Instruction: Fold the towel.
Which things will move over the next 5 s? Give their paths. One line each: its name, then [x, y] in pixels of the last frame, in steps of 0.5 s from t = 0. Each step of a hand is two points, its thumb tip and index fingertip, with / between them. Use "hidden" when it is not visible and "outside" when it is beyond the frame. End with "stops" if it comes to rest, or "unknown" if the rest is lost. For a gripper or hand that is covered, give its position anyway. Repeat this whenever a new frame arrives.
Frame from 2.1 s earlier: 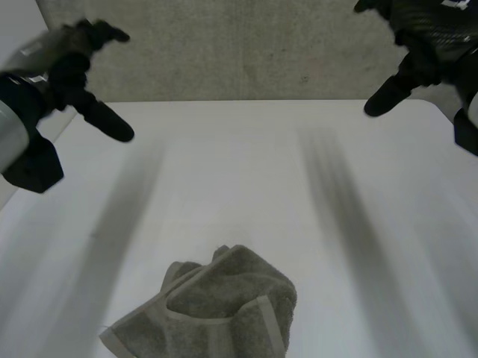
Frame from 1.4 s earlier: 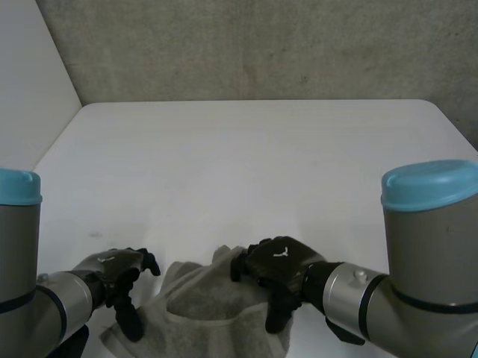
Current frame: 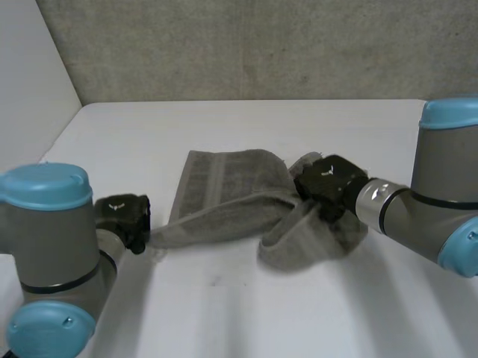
grey towel: [260, 209] [258, 211] [256, 211] [250, 205] [237, 191] [243, 137] [252, 121] [251, 111] [249, 76] [247, 40] [246, 93]
left robot hand: [140, 249]/[146, 239] [117, 230]/[125, 219] [109, 230]/[117, 218] [87, 207]/[96, 195] [44, 151]/[56, 138] [55, 62]/[68, 50] [98, 96]/[107, 86] outside outside outside outside
right robot hand: [317, 213]/[301, 194] [342, 244]/[319, 198] [319, 234]/[302, 206] [339, 202]/[327, 184] [425, 135]/[415, 115] outside [391, 134]/[382, 123] outside outside outside outside

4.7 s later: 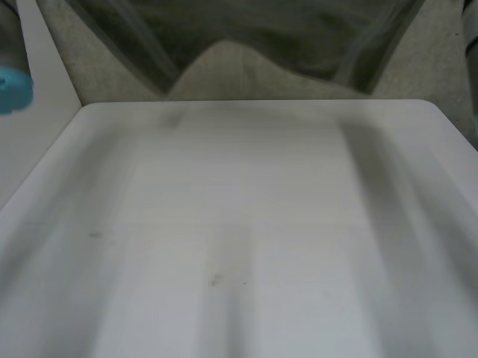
grey towel: [246, 26] [246, 137] [247, 227] [250, 228] [249, 222] [258, 224] [273, 226] [273, 226] [273, 227] [269, 229] [263, 232]
left robot hand: outside outside [44, 237]/[58, 224] [91, 209]/[99, 190] [112, 200]/[114, 145] [115, 192]/[113, 125] [116, 190]/[111, 121] [117, 194]/[113, 125] [119, 197]/[114, 128] [125, 197]/[122, 126] [134, 195]/[132, 123]
right robot hand: outside outside [446, 220]/[432, 206] [396, 200]/[381, 177] [390, 218]/[367, 176] [430, 246]/[415, 202] [474, 228]/[468, 187] [466, 230]/[456, 199] [457, 232]/[443, 210] [394, 233]/[372, 200] [318, 233]/[286, 185]

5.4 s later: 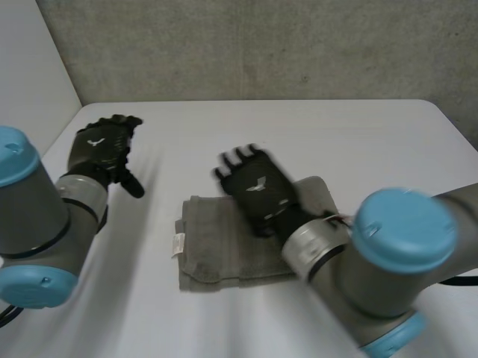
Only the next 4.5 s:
grey towel: [258, 235] [256, 233] [247, 236] [233, 240] [228, 242] [228, 242] [228, 242] [252, 242] [292, 240] [323, 239]
left robot hand: [140, 194]/[140, 121] [187, 241]/[192, 173] [212, 251]/[218, 183] [223, 235]/[226, 165] [202, 209]/[201, 133] [161, 177]/[155, 91] [120, 144]/[108, 49] [103, 133]/[91, 31] [104, 135]/[92, 29] [105, 137]/[93, 27]
right robot hand: [258, 233]/[217, 172] [321, 230]/[297, 194] [329, 232]/[311, 194] [302, 237]/[280, 180] [306, 214]/[286, 144] [330, 173]/[317, 93] [355, 131]/[347, 43] [366, 110]/[364, 17] [369, 103]/[371, 8] [372, 97]/[377, 0]
human hand: outside outside outside outside outside outside [268, 183]/[252, 176] [290, 203]/[255, 190] [326, 237]/[261, 214] [356, 264]/[265, 233]

